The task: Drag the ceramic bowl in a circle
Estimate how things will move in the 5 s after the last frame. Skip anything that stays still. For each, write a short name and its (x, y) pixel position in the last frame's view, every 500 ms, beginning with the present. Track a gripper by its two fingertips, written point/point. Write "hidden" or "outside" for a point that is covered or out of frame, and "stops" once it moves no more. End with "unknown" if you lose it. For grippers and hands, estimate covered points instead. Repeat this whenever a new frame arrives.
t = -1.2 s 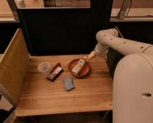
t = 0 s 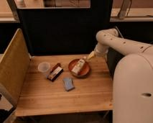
robot's right gripper: (89, 60)/(104, 61) (89, 60)/(104, 61) (89, 60)/(104, 60) (86, 58)/(100, 55) (86, 64)/(100, 60) (90, 64)/(104, 62) (88, 67)/(102, 65) (86, 70)/(100, 68) (84, 70)/(98, 69) (84, 73)/(97, 72) (85, 74)/(95, 74)

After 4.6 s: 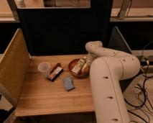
red-brown ceramic bowl: (79, 68) (79, 68) (78, 69) (82, 69) (84, 67) (75, 67) (75, 71) (80, 70) (79, 68) (74, 69) (77, 70)
small white-labelled bottle: (79, 66) (79, 66) (78, 67) (81, 67) (83, 65) (74, 65) (73, 68) (78, 68) (77, 66) (72, 67) (75, 68)
blue sponge: (69, 84) (69, 84) (69, 84) (68, 86) (68, 86) (68, 86) (68, 87) stops
robot's right gripper: (83, 73)/(97, 73) (85, 74)/(93, 74) (86, 74)/(87, 74) (90, 70)/(91, 70) (93, 68)/(94, 68) (84, 67)/(85, 67) (82, 70)/(83, 70) (90, 70)/(91, 70) (89, 67)/(90, 67) (82, 68)/(83, 68) (86, 69)/(87, 69)

